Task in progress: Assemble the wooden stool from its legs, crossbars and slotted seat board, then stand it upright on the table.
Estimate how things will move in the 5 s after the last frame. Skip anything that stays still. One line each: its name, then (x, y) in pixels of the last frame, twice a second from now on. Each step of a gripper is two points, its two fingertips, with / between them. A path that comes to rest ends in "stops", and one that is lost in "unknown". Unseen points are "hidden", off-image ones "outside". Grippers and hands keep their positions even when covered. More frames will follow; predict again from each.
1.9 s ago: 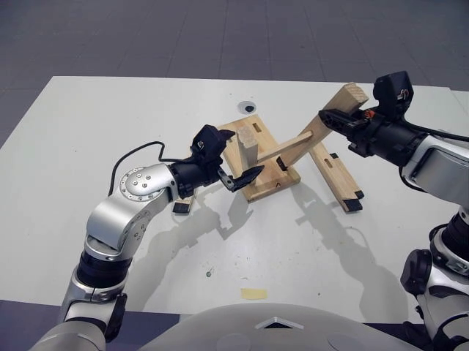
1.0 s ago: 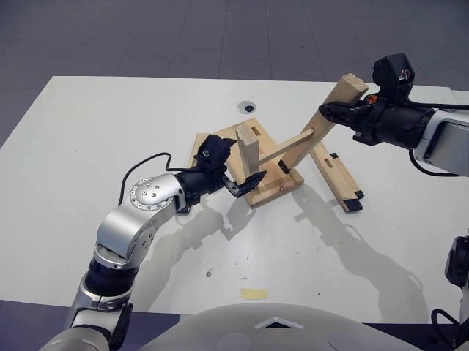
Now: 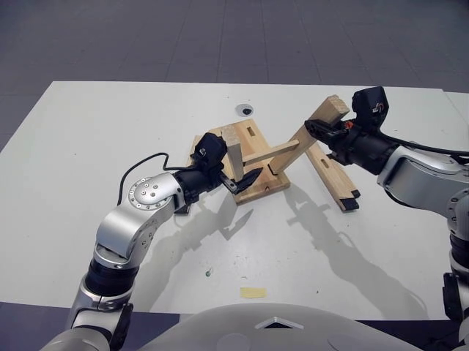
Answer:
slotted wooden seat board: (250, 160) (248, 155) (248, 153) (248, 152) (248, 151) (270, 158) (274, 159) (280, 148) (280, 148) (281, 148) (288, 157)
wooden stool leg: (234, 156) (225, 147) (223, 146) (223, 144) (224, 143) (320, 147) (343, 147) (350, 103) (349, 99) (349, 97) (344, 91)
wooden stool leg: (308, 135) (303, 132) (303, 132) (303, 131) (303, 131) (330, 105) (335, 98) (303, 72) (299, 71) (298, 70) (282, 78)
short wooden crossbar: (270, 153) (263, 147) (262, 149) (262, 146) (262, 146) (318, 131) (331, 127) (322, 92) (320, 90) (319, 88) (311, 91)
wooden stool leg with black tip: (329, 172) (331, 172) (331, 172) (331, 172) (331, 172) (341, 168) stops
short wooden crossbar with black tips: (344, 175) (346, 175) (346, 175) (346, 175) (346, 175) (362, 173) (366, 173) (366, 173) (366, 173) hidden hidden
left gripper: (230, 140)/(263, 167) (212, 122)/(247, 152) (215, 112)/(249, 142) (220, 109)/(254, 137) (172, 33)/(216, 44) (177, 61)/(218, 71) (185, 81)/(223, 92) (188, 88)/(226, 100) (198, 97)/(234, 110) (204, 101)/(240, 114) (209, 103)/(244, 118)
right gripper: (305, 122)/(319, 118) (323, 44)/(340, 41) (296, 39)/(330, 49) outside (300, 113)/(338, 111) (388, 33)/(442, 40) (363, 118)/(401, 103) (364, 88)/(416, 70) (344, 77)/(381, 85) (346, 72)/(363, 75) (343, 77)/(357, 75)

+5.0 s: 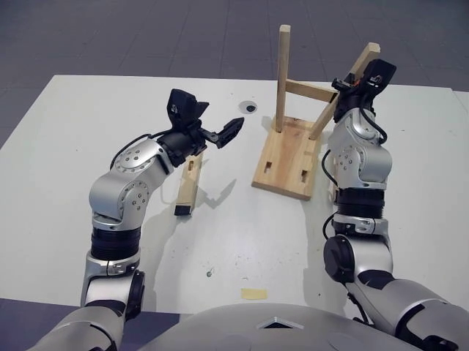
slotted wooden seat board: (288, 157) (278, 165) (271, 169) (266, 172) stops
wooden stool leg: (344, 91) (319, 93) (307, 94) (297, 96) stops
wooden stool leg: (282, 78) (253, 90) (241, 95) (231, 99) stops
short wooden crossbar: (311, 91) (284, 99) (273, 102) (264, 105) stops
short wooden crossbar with black tips: hidden hidden hidden (366, 173) (366, 173) (369, 173) (374, 173) (298, 90) (249, 41) (239, 41) (195, 77)
left gripper: (209, 103)/(244, 118) (213, 105)/(248, 120) (188, 104)/(225, 117) (170, 106)/(207, 116) (176, 114)/(212, 123) (177, 118)/(213, 126) (185, 118)/(220, 127) (207, 44)/(236, 48) (216, 0)/(240, 0) (207, 0)/(225, 0) (168, 34)/(181, 36)
right gripper: (343, 77)/(357, 75) (322, 77)/(337, 78) (355, 93)/(388, 98) (378, 117)/(421, 125) (353, 174)/(385, 178) (362, 179)/(380, 181) (364, 179)/(380, 181) (293, 110)/(314, 100) (249, 71)/(272, 54) (245, 79)/(266, 63) (264, 77)/(298, 56)

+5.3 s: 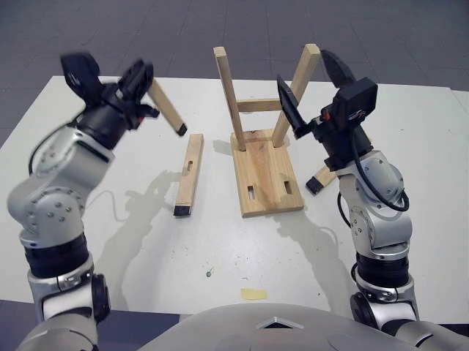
wooden stool leg with black tip: (189, 175) (189, 175) (186, 173) (186, 175) (186, 174) (187, 174) (187, 174) (187, 174) (187, 174) (188, 172) (180, 140)
short wooden crossbar with black tips: (163, 104) (175, 147) (174, 146) (174, 147) (175, 148) (176, 149) (177, 149) (178, 149) (178, 149) (178, 150) (171, 120)
left gripper: (141, 59)/(151, 64) (155, 117)/(164, 119) (156, 118)/(165, 120) (162, 124)/(170, 127) (155, 109)/(178, 110) (149, 93)/(186, 94) (138, 78)/(187, 80) (121, 66)/(180, 69) (163, 174)/(199, 178) (164, 179)/(192, 184) (158, 155)/(180, 161)
right gripper: (278, 75)/(322, 50) (284, 75)/(343, 47) (279, 77)/(337, 50) (281, 72)/(340, 45) (276, 75)/(334, 48) (271, 77)/(329, 50) (266, 83)/(323, 56) (261, 92)/(316, 67) (262, 97)/(316, 72) (264, 94)/(320, 70) (277, 75)/(325, 58)

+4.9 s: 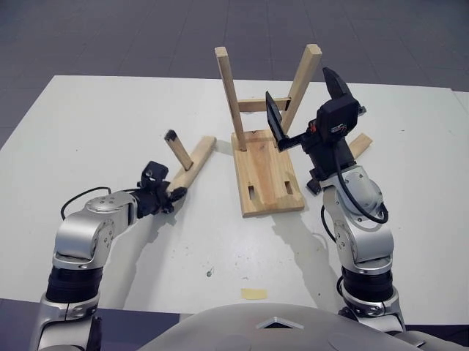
wooden stool leg: (296, 96) (296, 96) (296, 96) (296, 96) (296, 96) (296, 96) (296, 96) (294, 95) (290, 93) (283, 91) (283, 90)
wooden stool leg: (230, 99) (230, 99) (230, 99) (230, 99) (230, 99) (230, 99) (230, 99) (229, 99) (229, 103) (222, 102) (221, 100)
short wooden crossbar: (263, 105) (263, 105) (263, 105) (263, 105) (263, 105) (263, 105) (263, 105) (262, 105) (260, 105) (254, 104) (253, 102)
wooden stool leg with black tip: (188, 171) (146, 15) (314, 45) (317, 53) (326, 70) (351, 127) (354, 157) (352, 151) (337, 148) (329, 145) (328, 143)
short wooden crossbar with black tips: (179, 150) (139, 1) (276, 45) (279, 54) (287, 70) (319, 122) (322, 152) (315, 149) (292, 165) (285, 163) (283, 161)
left gripper: (166, 182)/(186, 189) (130, 45)/(157, 46) (253, 76)/(274, 102) (257, 81)/(276, 107) (244, 81)/(266, 107) (173, 67)/(213, 95) (142, 74)/(191, 97) (151, 78)/(198, 103) (160, 82)/(204, 110) (169, 86)/(212, 115) (175, 90)/(216, 118)
right gripper: (267, 91)/(324, 67) (317, 14)/(330, 20) (328, 0)/(341, 0) (339, 1)/(352, 0) (347, 28)/(360, 27) (372, 101)/(384, 102) (372, 135)/(384, 136) (366, 127)/(378, 129) (336, 130)/(359, 132) (367, 84)/(392, 86) (431, 10)/(460, 10)

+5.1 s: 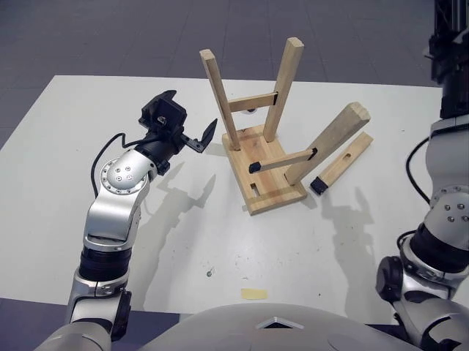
slotted wooden seat board: (262, 169) (262, 169) (262, 169) (262, 169) (262, 169) (262, 169) (262, 169) (263, 169) (263, 169) (255, 171) (245, 173)
wooden stool leg: (283, 90) (282, 90) (281, 90) (281, 90) (281, 90) (281, 90) (281, 90) (282, 90) (283, 90) (285, 95) (288, 101)
wooden stool leg with black tip: (328, 143) (327, 143) (326, 143) (326, 143) (326, 143) (326, 143) (326, 143) (327, 143) (328, 143) (310, 153) (289, 165)
wooden stool leg with black tip: (341, 163) (341, 163) (340, 163) (343, 163) hidden hidden (233, 10) (216, 6) (197, 2) (191, 19) (190, 39)
short wooden crossbar with black tips: (283, 161) (282, 161) (281, 161) (281, 161) (281, 161) (281, 161) (281, 161) (282, 161) (283, 161) (265, 168) (245, 177)
left gripper: (176, 91)/(217, 118) (176, 95)/(216, 121) (176, 98)/(216, 124) (173, 97)/(213, 123) (160, 44)/(216, 56) outside outside outside outside outside (174, 10)/(198, 13)
right gripper: (440, 0)/(468, 0) (379, 81)/(409, 81) (318, 163)/(348, 162) (327, 169)/(347, 171) outside outside (254, 72)/(287, 39) outside outside outside (294, 107)/(344, 81)

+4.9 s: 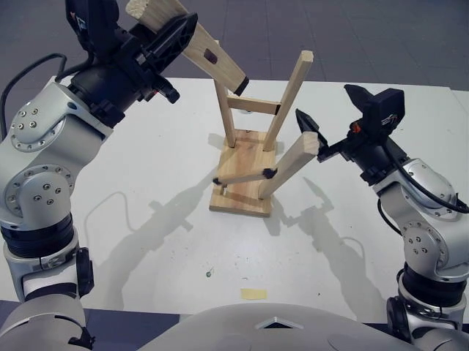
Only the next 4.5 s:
wooden stool leg with black tip: (189, 39) (199, 38) (209, 37) (218, 35) (205, 83) (192, 131) (183, 168) (194, 165) stops
left gripper: (173, 10)/(197, 14) (181, 7)/(205, 9) (189, 3)/(214, 5) (196, 0)/(222, 0) (167, 39)/(187, 39) (138, 79)/(152, 79) (129, 116)/(138, 122) (202, 146)/(209, 181) (222, 163)/(228, 193) (229, 177)/(233, 194)
right gripper: (296, 110)/(345, 85) (281, 89)/(333, 57) (267, 69)/(321, 28) (252, 48)/(309, 0) (274, 54)/(332, 14) (296, 59)/(355, 27) (314, 64)/(374, 38) (321, 66)/(380, 39) (319, 68)/(377, 41) (314, 70)/(372, 43)

